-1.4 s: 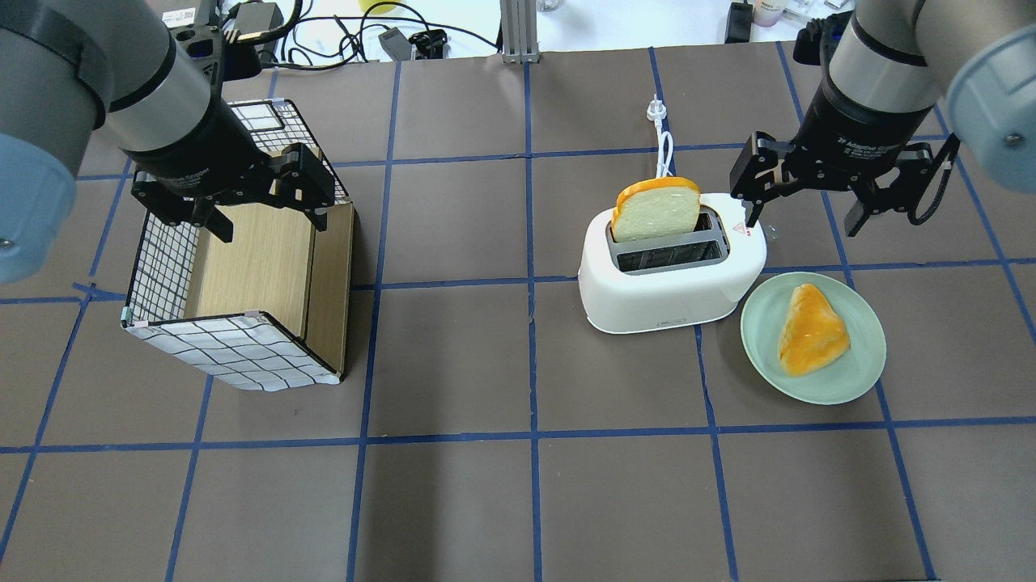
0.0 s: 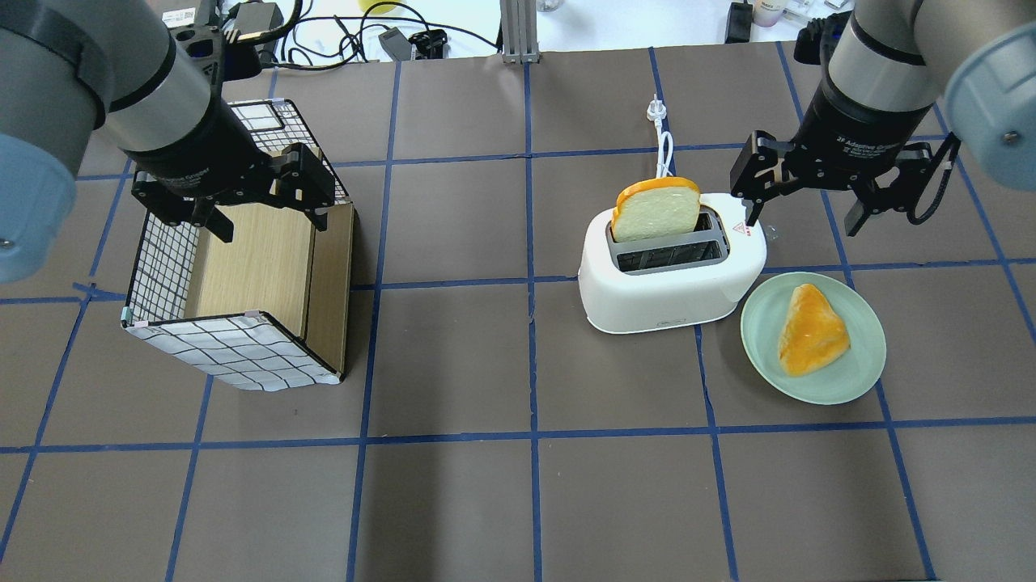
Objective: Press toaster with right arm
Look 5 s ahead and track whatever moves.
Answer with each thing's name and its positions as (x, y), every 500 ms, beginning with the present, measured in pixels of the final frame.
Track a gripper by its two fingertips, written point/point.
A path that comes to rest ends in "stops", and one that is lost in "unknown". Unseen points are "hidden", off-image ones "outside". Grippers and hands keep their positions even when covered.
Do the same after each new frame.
robot's right gripper: (753, 220)/(844, 229) (753, 220)/(844, 229) (755, 217)/(841, 226) (781, 208)/(809, 211) (789, 194)/(789, 194) (829, 182)/(829, 182) (842, 200)/(842, 200) (805, 235)/(805, 236) (787, 257)/(787, 257) stops

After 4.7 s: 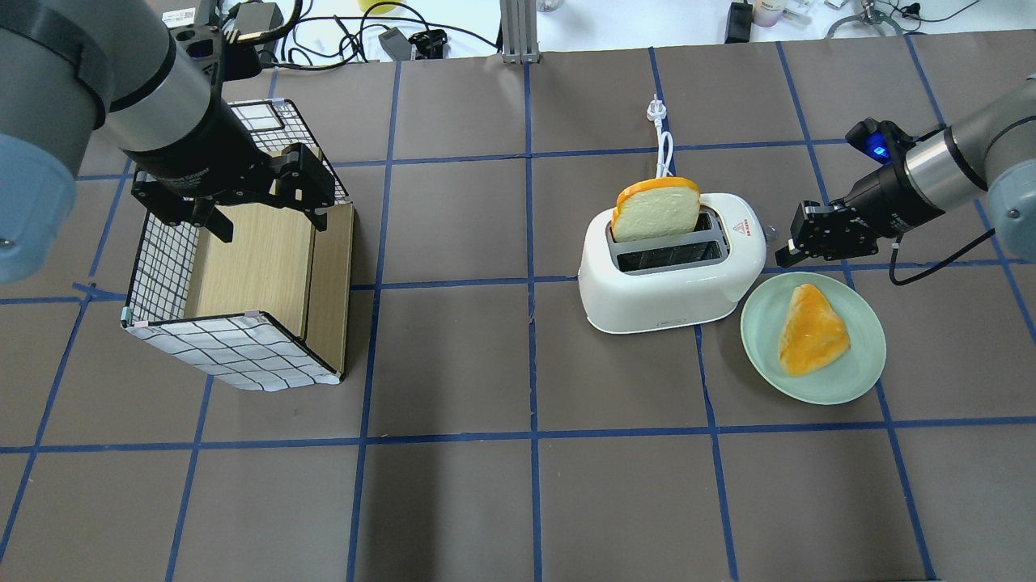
white bread slice with orange crust: (656, 213) (656, 213) (656, 213) (656, 220) (656, 230) (656, 235) (656, 234) (657, 225) (657, 217) stops
robot's right gripper: (780, 258)/(780, 258) (779, 249)/(779, 249) (772, 241)/(772, 241) (767, 244)/(768, 244) (764, 246)/(765, 247) (762, 250)/(762, 250) (766, 245)/(766, 245) (779, 234)/(780, 234) (796, 218)/(840, 240) (848, 179)/(919, 204) (784, 162)/(866, 182)

